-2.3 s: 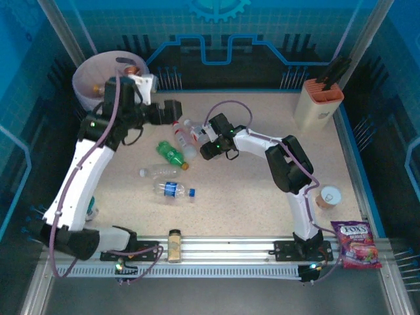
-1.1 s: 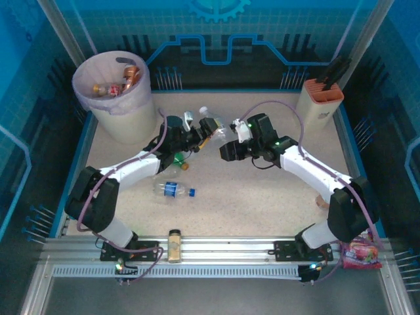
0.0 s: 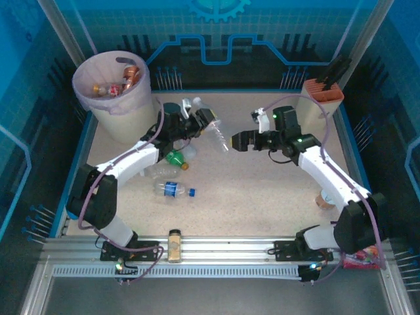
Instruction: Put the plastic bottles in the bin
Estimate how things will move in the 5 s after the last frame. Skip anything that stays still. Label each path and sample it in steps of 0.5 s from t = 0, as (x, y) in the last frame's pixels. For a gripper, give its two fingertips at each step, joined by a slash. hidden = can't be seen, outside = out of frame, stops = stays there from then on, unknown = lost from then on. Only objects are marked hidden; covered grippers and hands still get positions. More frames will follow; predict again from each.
clear bottle with red and silver label: (213, 126) (156, 63) (102, 47) (104, 70) (105, 72) stops
bottle with blue label and cap: (173, 190) (173, 190) (173, 190) (173, 190) (173, 190) (173, 190) (173, 190) (173, 190) (173, 190) (181, 180) (207, 132)
robot's left gripper: (208, 123)/(214, 116) (144, 55)/(151, 48) (89, 41)/(99, 34) (95, 70)/(106, 64) (100, 86)/(121, 77) (97, 78)/(119, 69) (101, 76)/(127, 68) (133, 116)/(156, 108) (136, 139)/(154, 125) (142, 131)/(156, 115) (190, 129)/(201, 115)
robot's right gripper: (231, 142)/(247, 140) (236, 151)/(252, 150) (236, 155)/(251, 153) (236, 162)/(252, 160) (232, 167)/(249, 163) (229, 167)/(246, 163) (214, 177)/(231, 165) (185, 200)/(193, 181) (179, 204)/(185, 189) (188, 190)/(193, 182) (208, 146)/(215, 143)

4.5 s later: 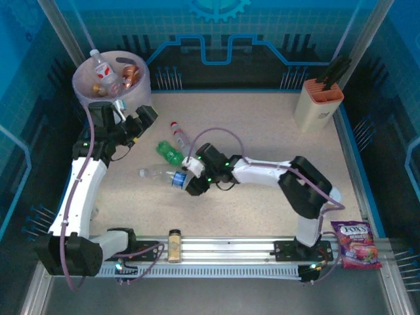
bottle with blue label and cap: (181, 180) (207, 132) (207, 124) (203, 111) (112, 56) (90, 75) (91, 87) hidden (92, 90) stops
robot's left gripper: (142, 131)/(156, 115) (190, 129)/(200, 115) (203, 131)/(212, 119) (198, 114)/(205, 106) (107, 60)/(116, 50) (73, 75)/(85, 66) (74, 87)/(95, 72) (89, 89)/(115, 77) (147, 166)/(161, 149) (166, 177)/(173, 158) (162, 176)/(166, 164)
robot's right gripper: (188, 190)/(192, 183) (208, 146)/(215, 143) (205, 138)/(211, 136) (203, 139)/(216, 135) (220, 145)/(234, 141) (223, 157)/(237, 153) (220, 164)/(235, 158) (218, 158)/(233, 152) (221, 157)/(237, 153) (224, 160)/(241, 157) (225, 160)/(242, 156)

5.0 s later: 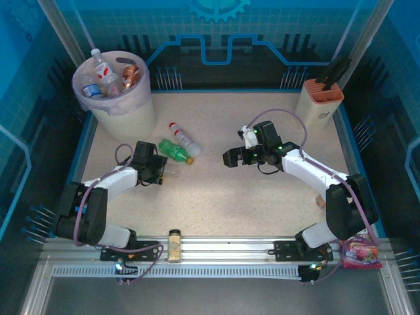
clear unlabelled bottle: (160, 171) (140, 133) (108, 83) (81, 68) (88, 73) (94, 78) (100, 83) stops
green bottle: (175, 152) (172, 156) (168, 160) (165, 163) (165, 162) (166, 162) (167, 161) (166, 162) (167, 161) (166, 162) (166, 158)
robot's left gripper: (162, 176)/(165, 164) (143, 137)/(150, 127) (107, 85)/(114, 78) (81, 70)/(88, 64) (92, 84)/(99, 80) (96, 93)/(112, 86) (86, 84)/(110, 75) (101, 83)/(130, 77) (132, 146)/(155, 135) (155, 163)/(169, 148) (160, 171)/(170, 158)
robot's right gripper: (225, 160)/(242, 156) (224, 161)/(241, 157) (223, 160)/(240, 156) (222, 162)/(238, 158) (223, 166)/(239, 162) (221, 166)/(237, 162) (220, 167)/(236, 162) (220, 166)/(237, 161) stops

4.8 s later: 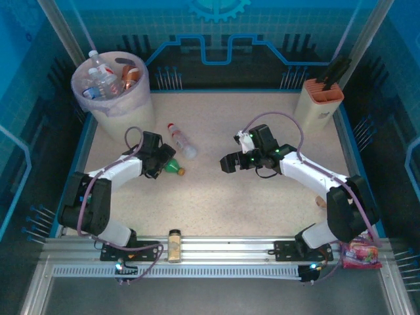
green bottle: (166, 163) (166, 151) (165, 140) (165, 129) (142, 100) (119, 71) (117, 69) (123, 75) stops
robot's left gripper: (159, 169)/(171, 155) (161, 172)/(169, 160) (160, 165)/(168, 155) (159, 132)/(168, 124) (123, 67)/(134, 58) (101, 60)/(111, 52) (100, 68)/(117, 60) (105, 67)/(124, 58) (119, 85)/(143, 79) (140, 141)/(157, 130) (162, 150)/(176, 138)
robot's right gripper: (222, 165)/(240, 161) (222, 166)/(240, 161) (225, 164)/(242, 160) (227, 162)/(245, 158) (228, 164)/(246, 160) (232, 171)/(250, 167) (232, 172)/(250, 169) (233, 173)/(251, 170) (232, 169)/(249, 164) stops

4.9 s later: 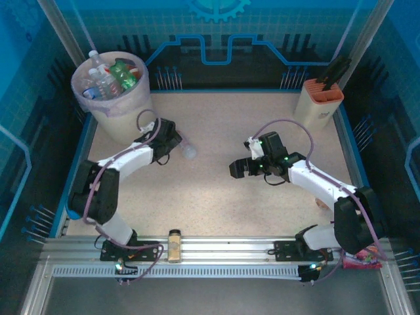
green bottle: (123, 75) (123, 75) (123, 75) (123, 75) (123, 75) (123, 75) (123, 75) (123, 75) (123, 75) (127, 74) (132, 73)
bottle with red cap: (182, 141) (184, 143) (185, 144) (187, 145) (189, 145) (191, 144) (168, 125) (140, 101) (111, 77) (112, 75) (117, 75)
robot's left gripper: (160, 150)/(174, 138) (170, 137)/(182, 125) (173, 138)/(181, 131) (171, 146)/(183, 135) (176, 143)/(183, 136) (182, 141)/(188, 135) (147, 73)/(156, 68) (75, 58)/(83, 50) (85, 64)/(93, 58) (99, 74)/(110, 67) (113, 76)/(127, 68)

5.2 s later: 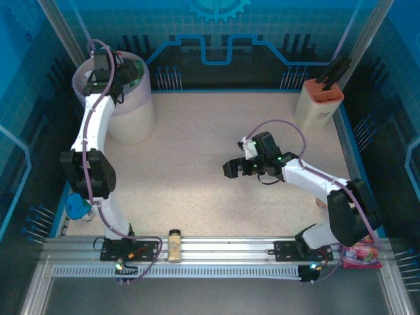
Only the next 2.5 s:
robot's left gripper: (112, 77)/(129, 69) (100, 66)/(125, 57) (129, 107)/(157, 107) (135, 151)/(159, 151) (129, 146)/(152, 143) (130, 150)/(152, 147)
robot's right gripper: (225, 171)/(242, 167) (224, 168)/(241, 163) (246, 140)/(266, 137) (273, 151)/(296, 150) (272, 146)/(294, 144) (272, 149)/(294, 147)

